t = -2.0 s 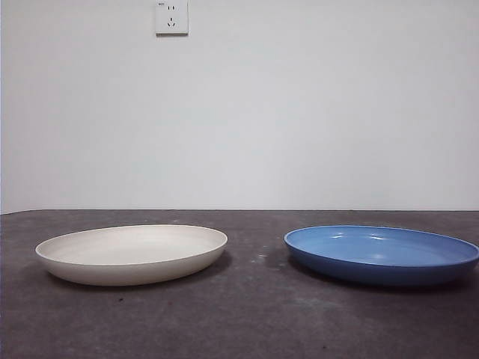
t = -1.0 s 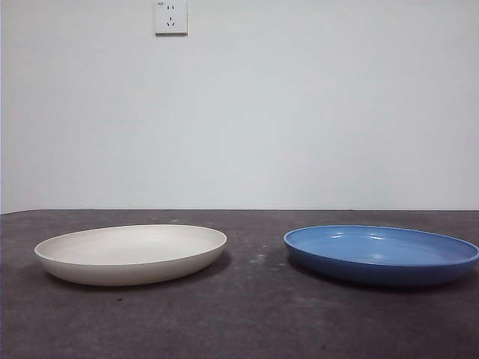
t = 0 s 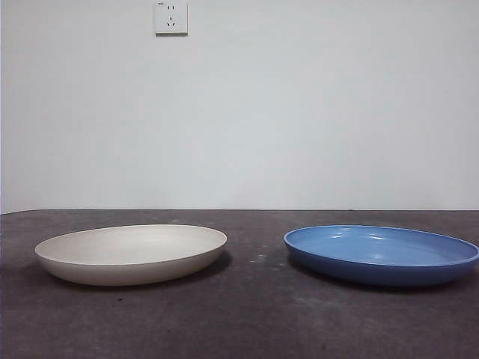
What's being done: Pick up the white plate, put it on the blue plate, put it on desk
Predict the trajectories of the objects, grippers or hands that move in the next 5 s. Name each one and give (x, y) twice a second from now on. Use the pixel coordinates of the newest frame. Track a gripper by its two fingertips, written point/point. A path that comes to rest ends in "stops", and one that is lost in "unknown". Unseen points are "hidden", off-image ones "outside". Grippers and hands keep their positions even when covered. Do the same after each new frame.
white plate: (131, 254) (131, 254) (131, 254) (131, 254) (131, 254) (131, 254) (131, 254) (129, 255) (128, 256) (167, 172) (260, 124)
left gripper: outside outside outside (67, 111)/(5, 141) (78, 162)/(15, 184) (88, 224)/(26, 240) (80, 245)/(30, 253) (63, 249)/(43, 251) (56, 251)/(48, 251) (97, 164)/(90, 162) (186, 121)/(180, 122)

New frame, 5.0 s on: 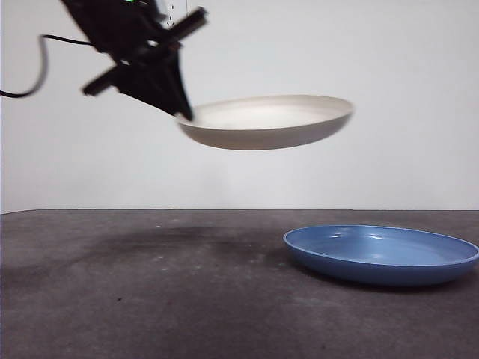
white plate: (264, 122) (337, 174) (370, 227) (379, 243) stops
left gripper: (190, 120)/(184, 120) (257, 167)/(252, 167) (286, 211)/(281, 211) (310, 221)/(279, 229) (302, 135)/(263, 150) (199, 11)/(163, 38) (152, 0)/(116, 6) stops
right gripper: outside outside outside outside outside outside outside outside (454, 158)/(478, 178) (430, 221)/(478, 237) (435, 250)/(475, 257)

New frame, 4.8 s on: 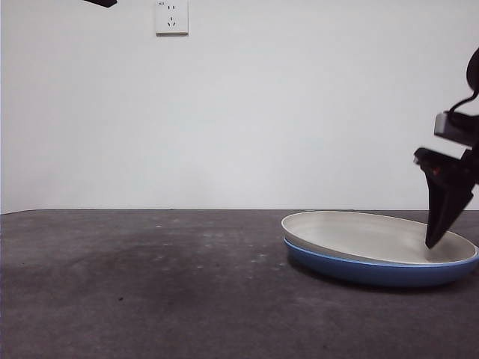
white plate: (379, 243) (373, 243) (369, 232) (338, 190) (296, 174) (246, 209) (230, 234) (232, 240) stops
blue plate: (382, 256) (376, 256) (374, 245) (341, 202) (298, 186) (249, 222) (233, 247) (234, 252) stops
right gripper: (429, 248)/(478, 259) (446, 254)/(468, 255) (443, 226)/(464, 229) (411, 187)/(430, 188) (370, 173)/(388, 173) (323, 208)/(339, 208) (307, 234)/(322, 234) (299, 239)/(328, 248) (299, 202)/(338, 217) (328, 117)/(369, 136) (381, 43)/(418, 77)

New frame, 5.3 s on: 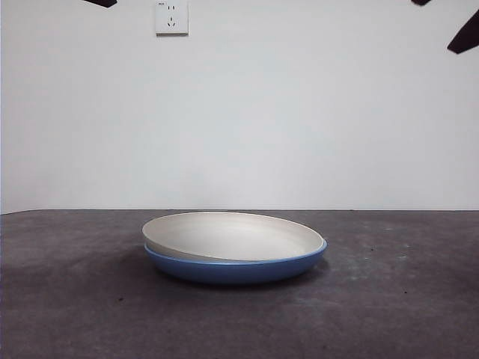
right gripper: (418, 4)/(451, 50) (425, 7)/(447, 41) (431, 18)/(440, 29) stops

